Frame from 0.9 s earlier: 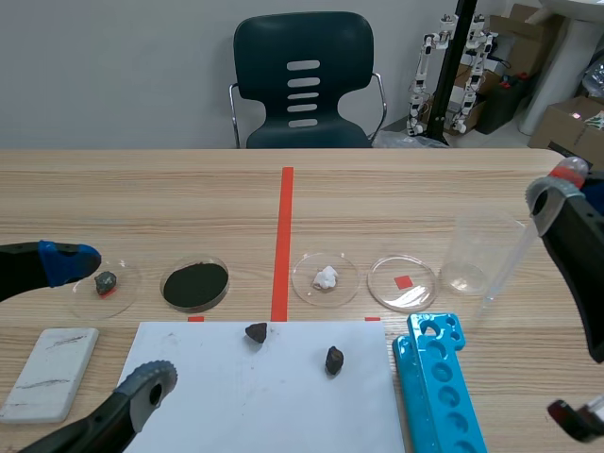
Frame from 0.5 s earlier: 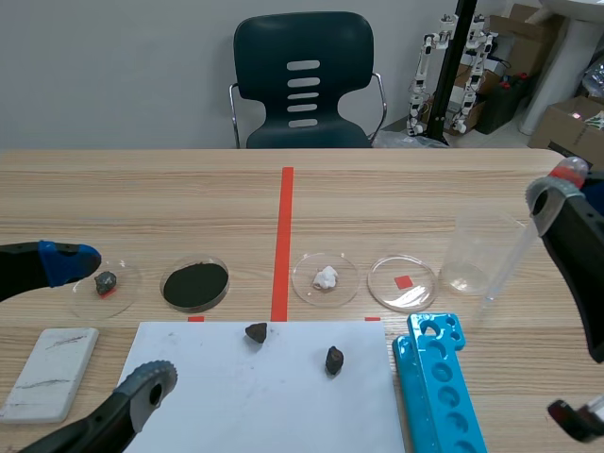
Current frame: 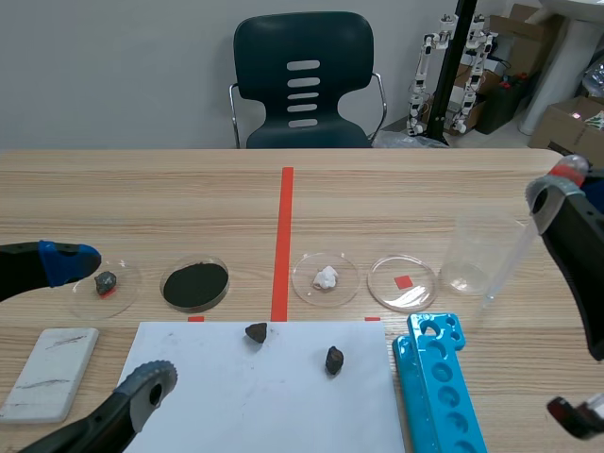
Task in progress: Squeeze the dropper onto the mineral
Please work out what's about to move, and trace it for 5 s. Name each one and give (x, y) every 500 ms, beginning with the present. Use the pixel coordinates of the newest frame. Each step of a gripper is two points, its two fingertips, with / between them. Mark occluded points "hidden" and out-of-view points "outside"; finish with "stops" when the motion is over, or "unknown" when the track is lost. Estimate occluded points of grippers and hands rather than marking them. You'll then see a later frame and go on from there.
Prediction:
clear plastic dropper with red band: (533, 226) (507, 184) (403, 167) (339, 193) (330, 208) (332, 211) stops
robot's right gripper: (549, 191)/(559, 187) (524, 153)/(533, 149) (410, 138)/(417, 135) (328, 168)/(334, 165) (327, 176)/(332, 173) (331, 184)/(336, 181) (328, 184)/(330, 183) stops

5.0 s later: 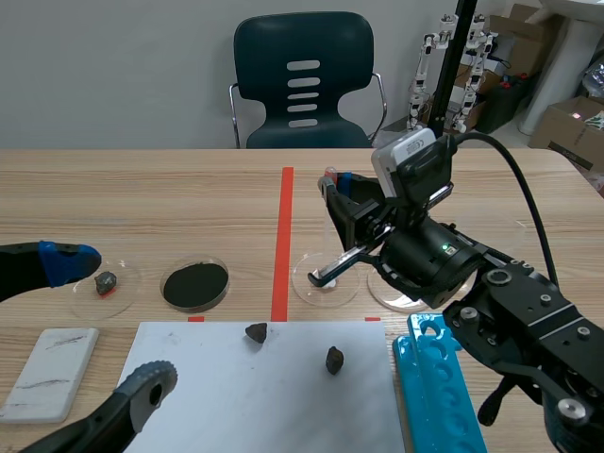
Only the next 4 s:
clear plastic dropper with red band: (329, 214) (329, 214) (370, 249) (410, 285) (462, 322) (471, 327) stops
robot's right gripper: (328, 184)/(330, 183) (328, 184)/(330, 183) (356, 144)/(358, 143) (422, 233)/(424, 231) (479, 304)/(481, 302) stops

